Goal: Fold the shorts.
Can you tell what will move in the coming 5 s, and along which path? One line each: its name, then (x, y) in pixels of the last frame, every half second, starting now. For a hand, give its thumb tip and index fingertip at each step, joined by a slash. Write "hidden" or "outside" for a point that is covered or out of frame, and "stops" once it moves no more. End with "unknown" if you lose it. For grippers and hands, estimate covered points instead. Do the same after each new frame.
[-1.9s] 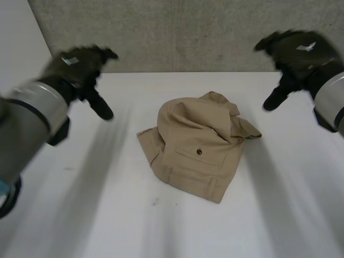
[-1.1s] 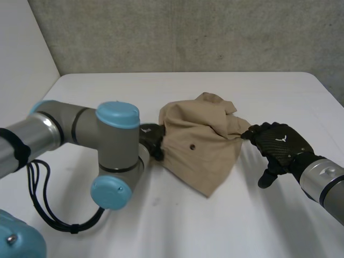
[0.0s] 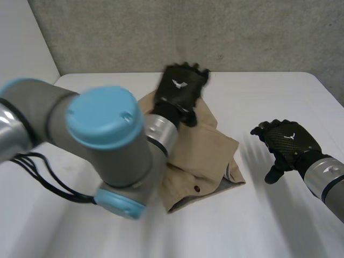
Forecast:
khaki shorts: (185, 149) (185, 149) (184, 148) (172, 153) (166, 180) (164, 178) (165, 166) (168, 164) (172, 162) (175, 157) (172, 141)
left black-gloved robot hand: (193, 124)/(207, 72) (142, 142)/(153, 100) (127, 147)/(137, 115) (129, 132)/(135, 101) (131, 167)/(133, 132) (119, 182)/(122, 145) (115, 166)/(119, 141) (114, 174)/(117, 145) (114, 182)/(115, 148) (113, 185)/(114, 148) (111, 168)/(115, 133)
right black-gloved robot hand: (268, 181)/(252, 132) (243, 175)/(225, 127) (237, 153)/(223, 117) (247, 123)/(236, 94) (240, 160)/(229, 122) (190, 203)/(175, 160) (214, 152)/(200, 122) (216, 166)/(201, 131) (217, 180)/(202, 141) (219, 187)/(204, 145) (224, 164)/(208, 130)

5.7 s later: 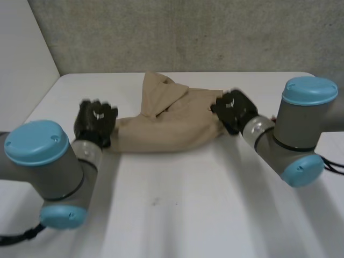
khaki shorts: (168, 118) (173, 137) (179, 156) (183, 102) (172, 93) (175, 136) (176, 173) (171, 180) stops
left black-gloved robot hand: (109, 144)/(116, 113) (106, 162)/(119, 127) (103, 180)/(122, 140) (111, 56)/(117, 20) (110, 96)/(115, 64) (110, 176)/(116, 150) (101, 211)/(110, 184) (115, 149)/(129, 113) (123, 139)/(134, 114) (117, 133)/(127, 107) (124, 132)/(134, 106)
right black-gloved robot hand: (230, 132)/(213, 110) (245, 148)/(226, 125) (260, 163)/(239, 140) (247, 81)/(232, 60) (235, 91)/(221, 66) (243, 160)/(226, 138) (259, 214)/(237, 192) (257, 217)/(233, 193) stops

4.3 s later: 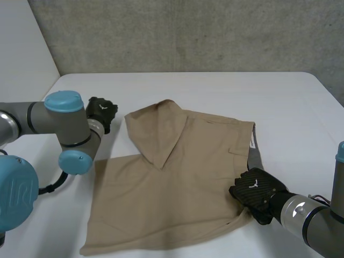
left black-gloved robot hand: (107, 132)/(116, 109) (131, 135)/(142, 105) (115, 127)/(121, 106) (115, 134)/(123, 111) (131, 139)/(144, 114) (125, 137)/(139, 109) (119, 135)/(134, 104) (124, 139)/(138, 112) (125, 139)/(135, 120) (99, 148)/(103, 130) (84, 134)/(90, 96)

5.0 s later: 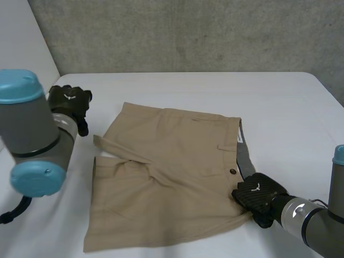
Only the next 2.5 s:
khaki shorts: (166, 176) (173, 178) (180, 180) (187, 182) (194, 166) (200, 153)
left black-gloved robot hand: (84, 134)/(90, 96) (91, 164)/(100, 129) (98, 195)/(109, 163) (105, 226)/(118, 197) (121, 162)/(132, 133) (134, 110)/(144, 82)
right black-gloved robot hand: (257, 219)/(234, 195) (263, 220)/(239, 195) (269, 220)/(244, 195) (275, 220)/(249, 196) (276, 166)/(259, 132) (277, 122)/(266, 81)

